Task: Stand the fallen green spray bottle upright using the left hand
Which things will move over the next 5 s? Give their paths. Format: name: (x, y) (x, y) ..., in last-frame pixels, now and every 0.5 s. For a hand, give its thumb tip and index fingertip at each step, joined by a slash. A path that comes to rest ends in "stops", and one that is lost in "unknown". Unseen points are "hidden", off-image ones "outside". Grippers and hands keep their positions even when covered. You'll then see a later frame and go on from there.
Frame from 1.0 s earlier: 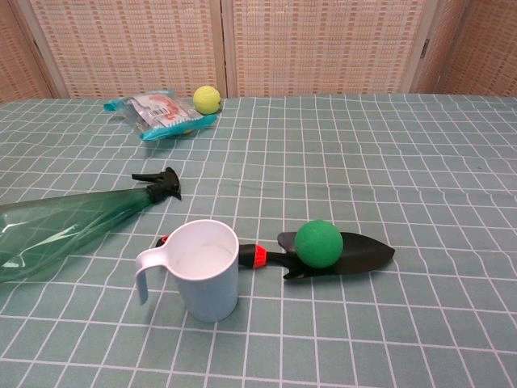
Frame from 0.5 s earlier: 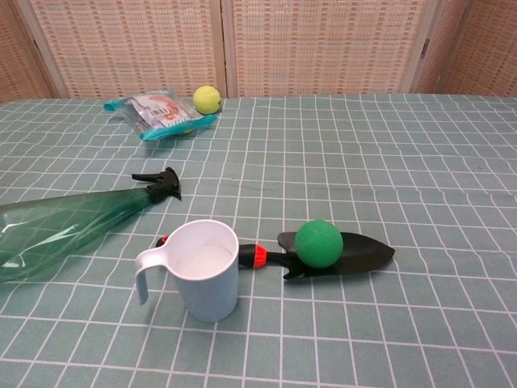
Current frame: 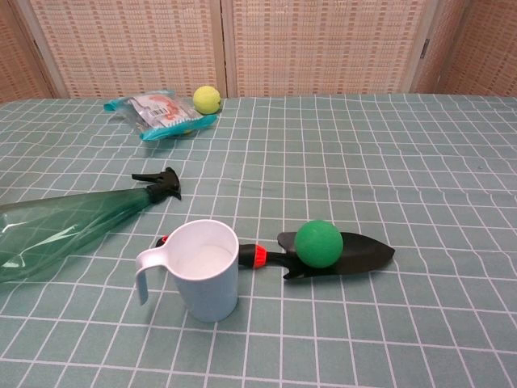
green spray bottle: (69, 227) (69, 227) (69, 227) (69, 227) (69, 227) (69, 227) (69, 227) (69, 227) (68, 227) (61, 214) (52, 123)
left robot hand: outside (5, 65)/(0, 34) (82, 136)/(87, 91) (121, 171)/(113, 144) (153, 196)/(137, 157) (145, 192)/(125, 155) (130, 206)/(111, 172) (124, 224)/(108, 193) (120, 221)/(103, 196) (120, 200)/(102, 183) (101, 109)/(82, 84)

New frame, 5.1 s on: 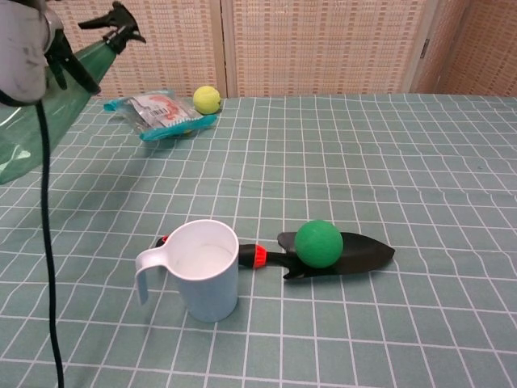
green spray bottle: (50, 105) (47, 68) (42, 80) (42, 85) (54, 93) (64, 101) (70, 106) (75, 109) (80, 109) stops
left robot hand: (97, 91)/(78, 65) (80, 28)/(55, 32) (54, 40)/(29, 39) (51, 51)/(22, 45) (61, 65)/(32, 54) (69, 73)/(40, 62) (71, 79)/(41, 66) (76, 82)/(45, 63) (89, 92)/(52, 61) (96, 100)/(54, 59) (64, 102)/(22, 55)

